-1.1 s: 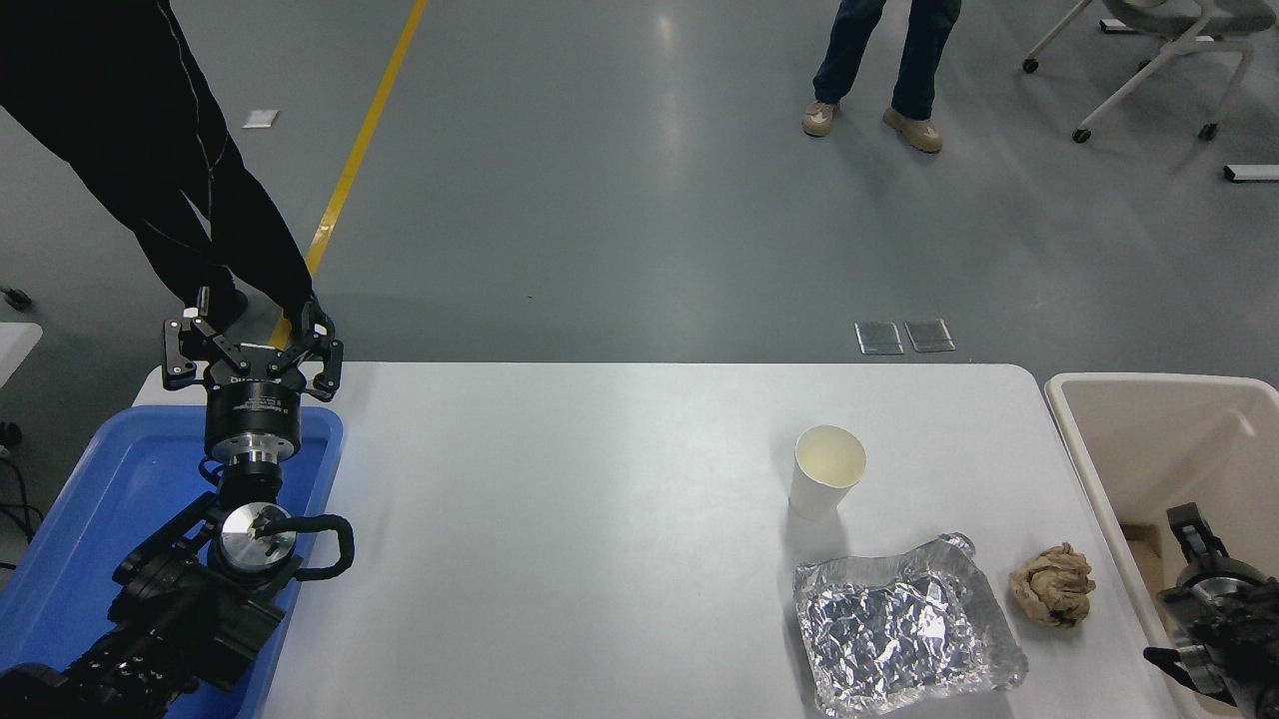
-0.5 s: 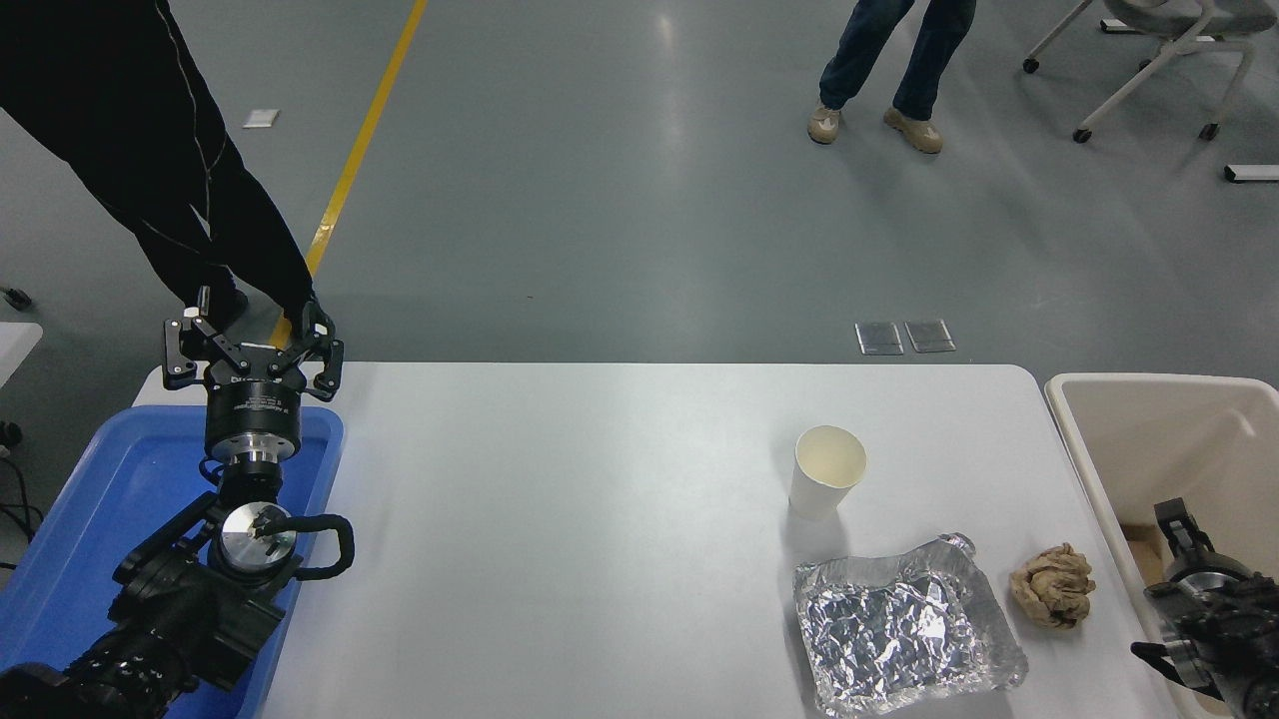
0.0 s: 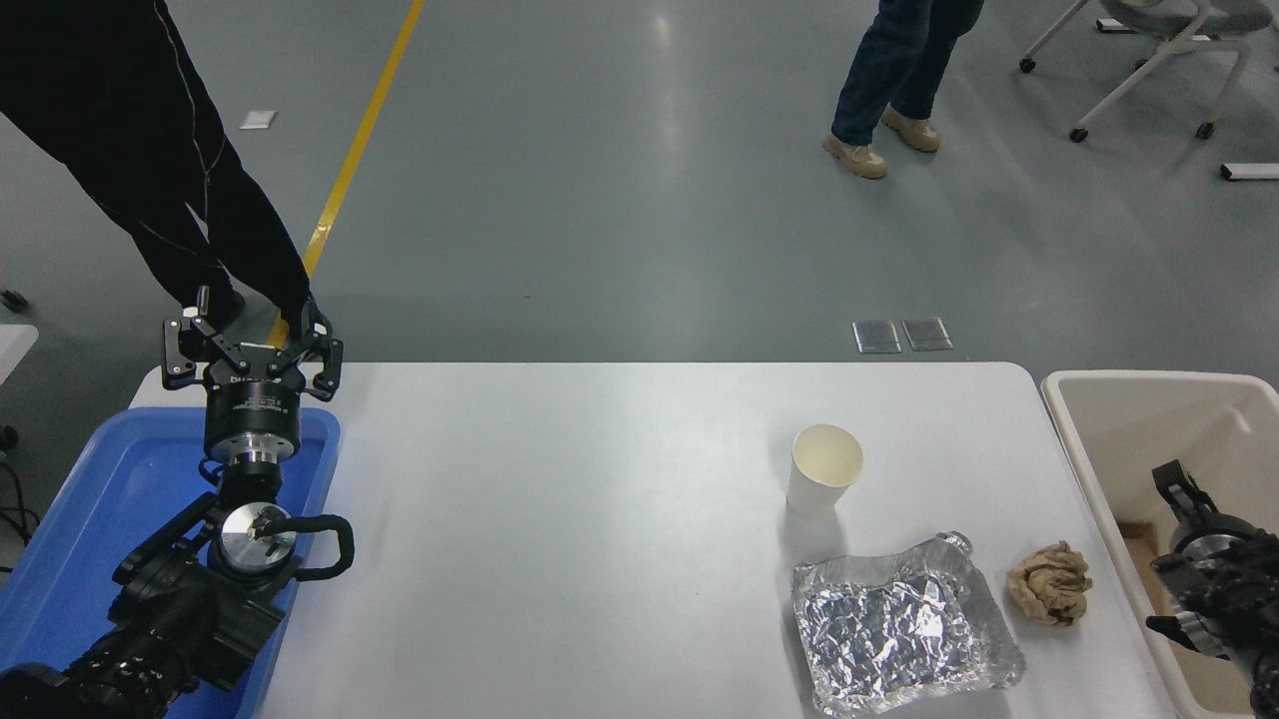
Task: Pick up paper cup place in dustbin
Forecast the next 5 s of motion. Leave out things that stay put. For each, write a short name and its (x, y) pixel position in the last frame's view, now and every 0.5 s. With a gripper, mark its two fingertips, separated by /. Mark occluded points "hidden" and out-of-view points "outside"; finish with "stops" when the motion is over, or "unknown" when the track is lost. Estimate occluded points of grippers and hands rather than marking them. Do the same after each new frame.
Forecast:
white paper cup: (825, 471) (825, 471) (825, 471) (825, 471) (825, 471) (825, 471) (825, 471) (825, 471) (824, 466) (827, 449) (902, 390)
robot's right gripper: (1188, 484)/(1241, 556) (1126, 359)/(1176, 422) (962, 268)/(1037, 307) (893, 322)/(991, 343) (906, 347)/(1009, 365) (849, 394)/(935, 412) (837, 429)/(911, 455) (831, 464)/(901, 489) (852, 477)/(852, 477) (852, 457)/(852, 457) (947, 402)/(947, 402)

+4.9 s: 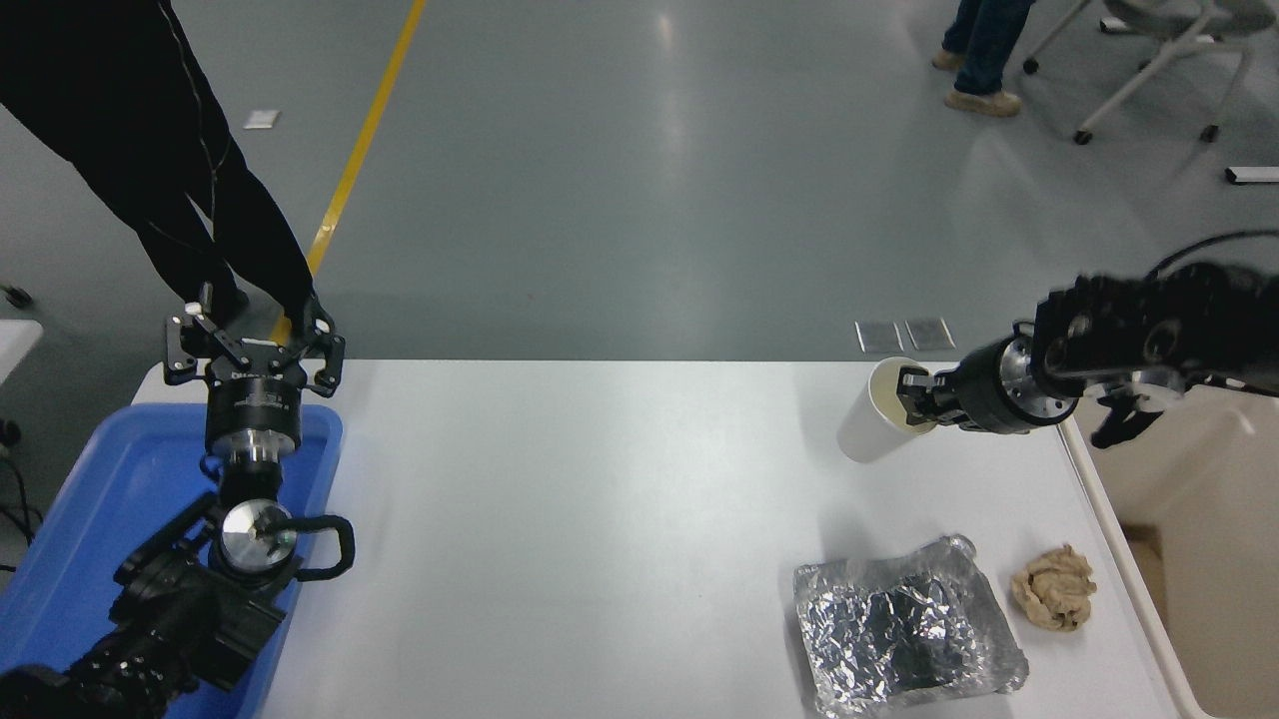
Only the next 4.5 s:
white paper cup: (883, 409) (978, 313) (1018, 290) (1104, 317) (1191, 402) (1216, 486) (1215, 519) hidden hidden hidden
robot's right gripper: (922, 417)/(922, 417) (1022, 323)/(1022, 323) (1065, 301)/(1065, 301) (1163, 312)/(1163, 312) (1220, 423)/(1220, 423) (1260, 523)/(1260, 523) (1213, 507)/outside (1164, 425)/(1237, 480) (1021, 363)/(1101, 397) (927, 387)/(1022, 414)

